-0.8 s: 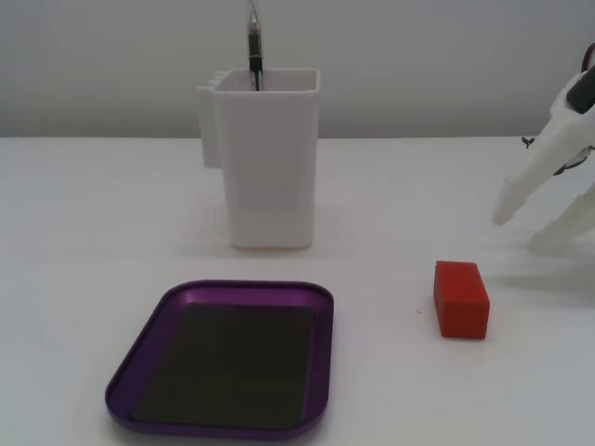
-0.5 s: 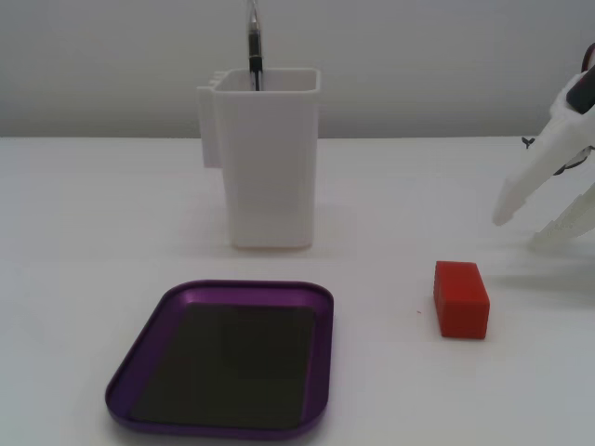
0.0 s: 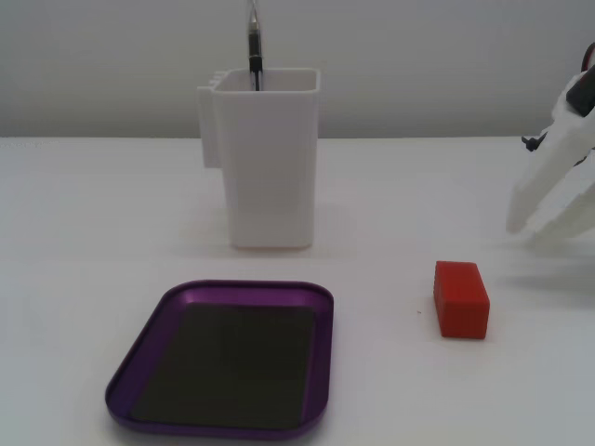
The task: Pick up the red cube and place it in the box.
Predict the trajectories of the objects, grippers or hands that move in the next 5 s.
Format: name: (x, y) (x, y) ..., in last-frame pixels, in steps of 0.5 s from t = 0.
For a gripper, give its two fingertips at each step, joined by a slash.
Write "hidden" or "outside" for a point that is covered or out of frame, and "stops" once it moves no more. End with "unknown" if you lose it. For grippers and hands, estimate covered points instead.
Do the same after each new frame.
red block: (461, 299) (461, 299) (461, 299) (461, 299) (461, 299) (461, 299) (473, 300) (471, 265) (389, 251) (283, 300) (277, 298)
white robot gripper: (512, 230)/(528, 246) (476, 143)/(509, 183) (438, 89)/(495, 142) (399, 171)/(499, 191) (388, 252)/(504, 257) (403, 303)/(514, 304) (430, 317)/(517, 315) (436, 283)/(504, 277) (352, 268)/(423, 262) (242, 312)/(313, 306) (238, 310)/(303, 310)

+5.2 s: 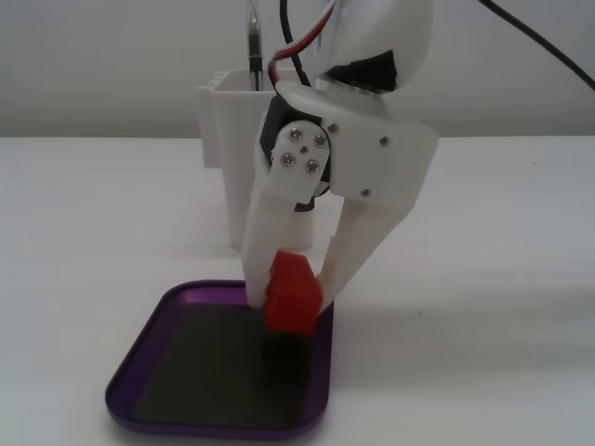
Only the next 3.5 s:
red block: (293, 293) (293, 294) (277, 314) (271, 322) stops
white robot gripper: (257, 306)/(318, 309) (257, 306)/(318, 310) (243, 270)/(319, 279) (324, 138)/(417, 142) (418, 121)/(505, 129) (478, 224)/(541, 246) (510, 254)/(545, 275) (521, 238)/(530, 251)

